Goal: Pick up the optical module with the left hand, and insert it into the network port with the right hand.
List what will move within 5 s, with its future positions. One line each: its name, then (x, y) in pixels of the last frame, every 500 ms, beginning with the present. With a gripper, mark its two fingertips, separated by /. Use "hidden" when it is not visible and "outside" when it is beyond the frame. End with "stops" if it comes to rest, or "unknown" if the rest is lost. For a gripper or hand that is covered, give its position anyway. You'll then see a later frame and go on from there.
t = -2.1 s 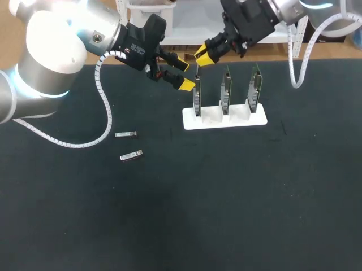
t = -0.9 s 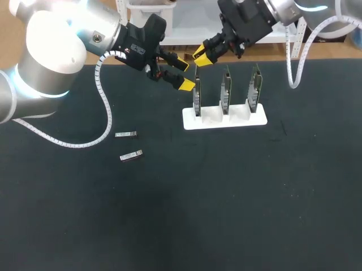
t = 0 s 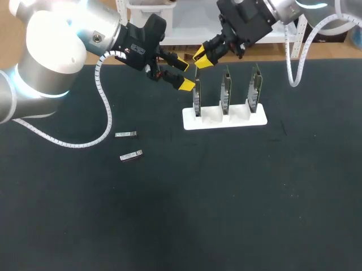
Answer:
silver optical module: (197, 69) (197, 69) (197, 69) (197, 69) (198, 69) (198, 72) (198, 75) stops
robot's right gripper: (197, 64)/(196, 61) (196, 64)/(195, 60) (196, 62)/(195, 59) (196, 64)/(195, 60) (197, 64)/(196, 61) (197, 67)/(196, 63) (197, 69)/(196, 65) (199, 74)/(195, 60) (209, 69)/(205, 50) (213, 62)/(212, 58) (211, 63)/(211, 63)

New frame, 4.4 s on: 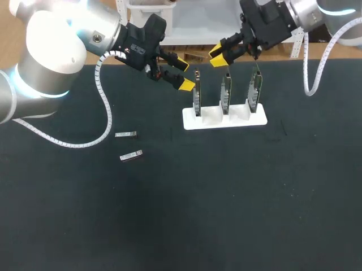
robot's right gripper: (212, 63)/(211, 56) (212, 62)/(212, 62) (203, 65)/(203, 65) (196, 67)/(196, 67) (192, 68)/(192, 68) (193, 67)/(193, 67) (194, 69)/(193, 69) (194, 71)/(194, 71) (193, 68)/(193, 68) (195, 69)/(195, 68) (196, 70)/(196, 70)

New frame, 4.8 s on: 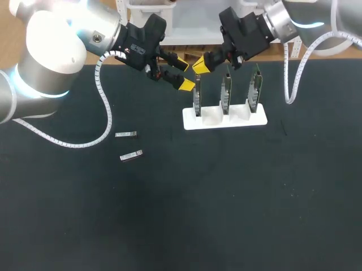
robot's right gripper: (195, 70)/(195, 69) (196, 71)/(195, 71) (196, 71)/(196, 71) (195, 71)/(195, 71) (203, 57)/(203, 57) (235, 53)/(235, 53) (245, 61)/(245, 61) (244, 63)/(244, 63) (241, 63)/(241, 63) (242, 70)/(240, 56) (242, 73)/(239, 54)

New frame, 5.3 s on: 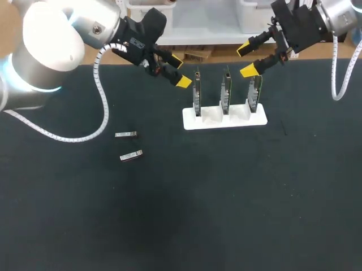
robot's left gripper: (180, 66)/(188, 83) (150, 83)/(161, 102) (132, 106)/(145, 125) (124, 115)/(132, 134) (125, 112)/(132, 129) (129, 106)/(135, 127) (122, 113)/(129, 135) (117, 117)/(121, 140) (120, 119)/(123, 142) (117, 123)/(121, 145) (118, 123)/(122, 144)

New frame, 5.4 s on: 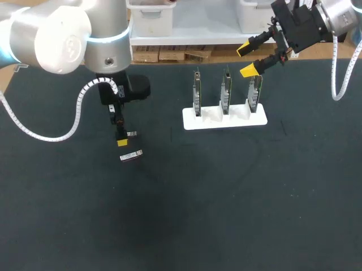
silver optical module with white label: (126, 134) (126, 134) (126, 134) (126, 134) (126, 134) (126, 134) (126, 134) (126, 134) (125, 130) (124, 117) (123, 104)
robot's left gripper: (118, 123)/(122, 143) (120, 123)/(124, 146) (116, 125)/(120, 149) (114, 124)/(118, 147) (118, 127)/(121, 149) (118, 127)/(121, 148) (119, 129)/(121, 146) (119, 136)/(119, 139) (119, 133)/(119, 136) (118, 114)/(118, 118) (115, 106)/(115, 110)

